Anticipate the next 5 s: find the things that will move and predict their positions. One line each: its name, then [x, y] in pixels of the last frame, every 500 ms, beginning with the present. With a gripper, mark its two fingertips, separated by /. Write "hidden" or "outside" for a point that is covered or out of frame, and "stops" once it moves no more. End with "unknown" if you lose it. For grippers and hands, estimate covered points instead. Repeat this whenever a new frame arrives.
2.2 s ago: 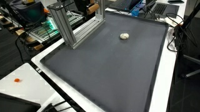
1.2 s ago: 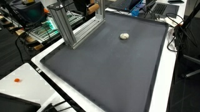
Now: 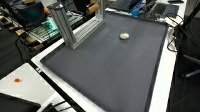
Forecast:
wooden dough roller: [92, 6] [92, 6] [92, 6] [92, 6] [92, 6] [92, 6] [93, 6] [96, 3] [105, 1] [115, 3] [119, 7]

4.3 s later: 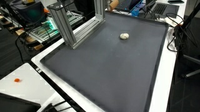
wooden dough roller: [112, 2] [117, 5] [120, 10] [123, 16] [125, 21] [125, 25] [125, 28] [125, 30] [126, 32] [125, 31] [124, 30]
gripper: outside outside outside outside [123, 6]/[129, 4] [123, 12]/[130, 10] [123, 15]/[129, 14] [124, 17]/[130, 16] [124, 18]/[131, 18] [124, 18]/[130, 17] [123, 18]/[129, 17]

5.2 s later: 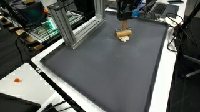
gripper: [123, 17]/[129, 16] [121, 17]/[127, 16] [121, 17]/[127, 16] [125, 16]/[128, 14] [128, 15]/[129, 13] [129, 15]/[128, 13] [128, 17]/[126, 14] [127, 18]/[125, 16] [128, 18]/[126, 16] [128, 18]/[127, 16] [129, 18]/[129, 16]

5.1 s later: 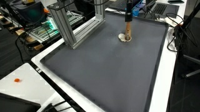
wooden dough roller: [128, 31] [130, 32] [133, 32] [133, 31] [132, 30] [129, 29] [128, 32] [127, 33] [127, 32] [126, 31] [125, 29]
gripper: [129, 18]/[129, 16] [130, 18]/[131, 16] [132, 19]/[134, 17] [134, 19]/[138, 17] [131, 15]/[137, 14] [128, 16]/[135, 15] [126, 19]/[133, 18] [126, 20]/[133, 19] [125, 19]/[132, 18] [125, 18]/[132, 18] [124, 16]/[131, 16]

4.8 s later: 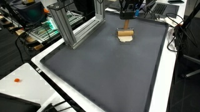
wooden dough roller: [126, 30] [124, 27] [125, 28] [125, 28] [126, 30] [126, 32] [127, 34] [127, 35] [126, 34] [126, 32] [125, 30]
gripper: [125, 17]/[131, 17] [124, 15]/[130, 15] [124, 14]/[130, 14] [125, 15]/[131, 15] [125, 17]/[132, 17] [125, 18]/[132, 19] [125, 20]/[132, 21] [125, 21]/[132, 21] [125, 21]/[132, 21] [125, 20]/[131, 19] [124, 18]/[131, 17]

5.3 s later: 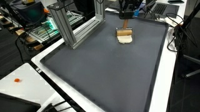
wooden dough roller: [125, 29] [123, 26] [123, 26] [125, 30] [127, 34] [127, 35] [127, 35] [127, 34] [125, 32] [124, 30] [122, 28]
gripper: [124, 17]/[130, 16] [122, 14]/[128, 14] [122, 15]/[128, 14] [124, 17]/[131, 17] [125, 20]/[132, 20] [125, 21]/[132, 21] [125, 21]/[132, 21] [125, 21]/[132, 21] [124, 19]/[130, 19] [123, 18]/[129, 17] [121, 16]/[127, 16]

